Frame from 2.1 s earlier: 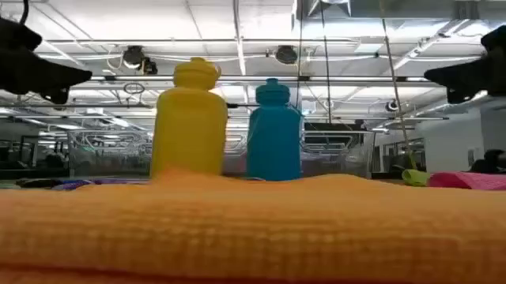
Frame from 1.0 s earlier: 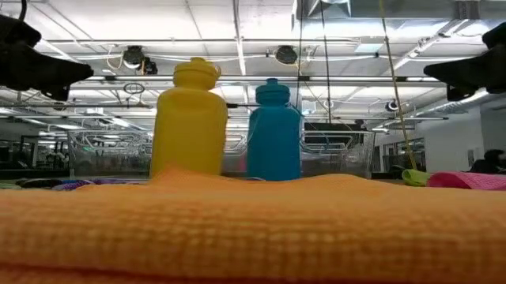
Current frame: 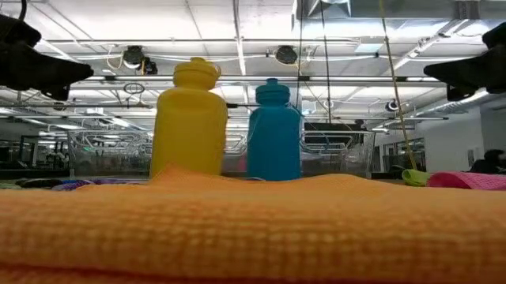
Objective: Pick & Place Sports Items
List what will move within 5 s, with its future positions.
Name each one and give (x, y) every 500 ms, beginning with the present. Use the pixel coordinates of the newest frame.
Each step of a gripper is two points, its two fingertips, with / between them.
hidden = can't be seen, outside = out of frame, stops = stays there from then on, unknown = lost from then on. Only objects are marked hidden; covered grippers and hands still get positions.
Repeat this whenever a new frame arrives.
left gripper: (92, 72)/(90, 69) (79, 36)/(79, 34) (66, 0)/(69, 0) outside outside outside outside outside outside outside outside

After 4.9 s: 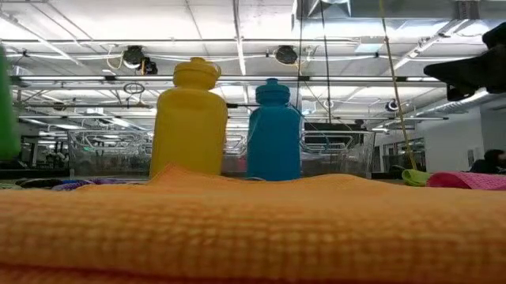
green water bottle: (2, 103) (94, 49) (153, 35) (148, 83) (144, 131) (141, 142) (138, 145) stops
left gripper: outside outside (120, 14)/(134, 2) (128, 56)/(145, 52) (133, 101)/(149, 101) (132, 112)/(148, 112) (131, 115)/(147, 116) (129, 118)/(147, 118) (126, 118)/(149, 118) (125, 102)/(149, 101) (158, 40)/(176, 29)

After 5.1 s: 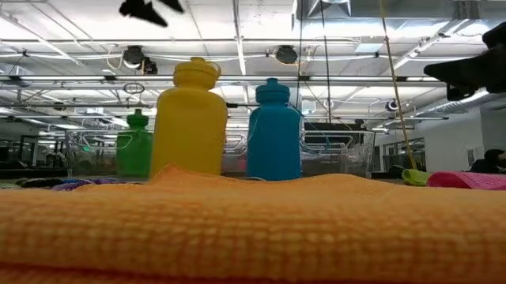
yellow water bottle: (190, 126) (190, 126) (190, 126) (190, 126) (190, 126) (190, 126) (190, 126) (190, 126) (193, 126) (195, 123) (172, 89)
left gripper: (167, 25)/(183, 12) outside outside (208, 59)/(214, 59) (201, 64)/(210, 66) (184, 65)/(200, 69) (183, 67)/(201, 73) (185, 77)/(201, 78) (188, 80)/(202, 78) (188, 76)/(201, 72) (162, 44)/(164, 46)

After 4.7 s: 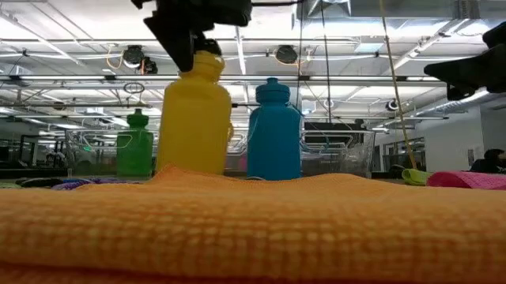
yellow water bottle: (195, 121) (157, 67) (144, 57) (142, 67) (147, 83) (154, 99) (150, 107) (140, 110) (128, 113) (128, 124) (144, 131)
left gripper: (187, 72)/(201, 69) (145, 25)/(139, 31) (133, 25)/(119, 32) (134, 37)/(119, 41) (145, 54)/(129, 56) (156, 71)/(141, 71) (155, 80)/(140, 79) (146, 81)/(131, 80) (133, 83)/(117, 82) (128, 94)/(111, 96) (143, 103)/(127, 106)

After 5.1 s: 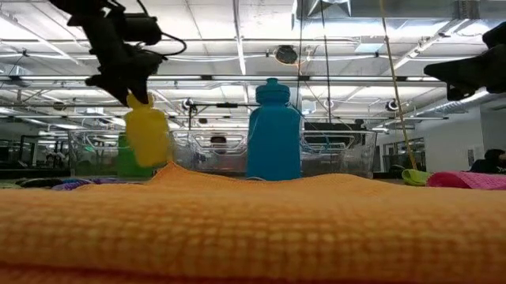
green water bottle: (136, 146) (141, 146) (141, 146) (142, 146) (146, 146) stops
yellow water bottle: (147, 132) (153, 123) (149, 142) (161, 142) (165, 143) (166, 144) (167, 144) (170, 143) stops
clear plastic bin: (127, 155) (134, 155) (134, 155) (137, 155) (144, 155) stops
clear plastic bin: (224, 155) (231, 155) (231, 155) (233, 155) (242, 155) stops
clear plastic bin: (325, 155) (332, 155) (332, 155) (334, 155) (342, 155) stops
left gripper: (145, 104)/(130, 107) (150, 96)/(134, 99) (153, 114)/(137, 114) (162, 114)/(147, 115) (167, 115)/(152, 117) (168, 117)/(153, 118) (168, 117)/(154, 118) (167, 118)/(151, 119) (170, 109)/(153, 111) (190, 82)/(174, 88) (227, 44)/(215, 57)

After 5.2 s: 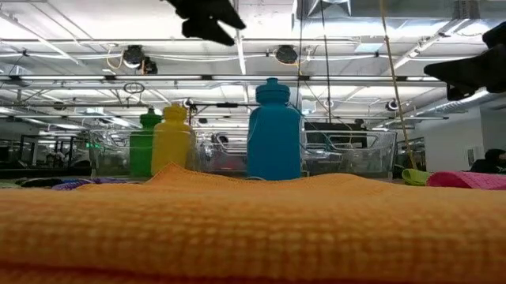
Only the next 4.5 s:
left gripper: (245, 28)/(234, 44) (271, 52)/(256, 67) (281, 78)/(265, 89) (282, 88)/(264, 97) (285, 88)/(265, 97) (284, 88)/(265, 97) (283, 89)/(264, 97) (284, 89)/(264, 97) (285, 97)/(266, 105) (285, 97)/(266, 103)

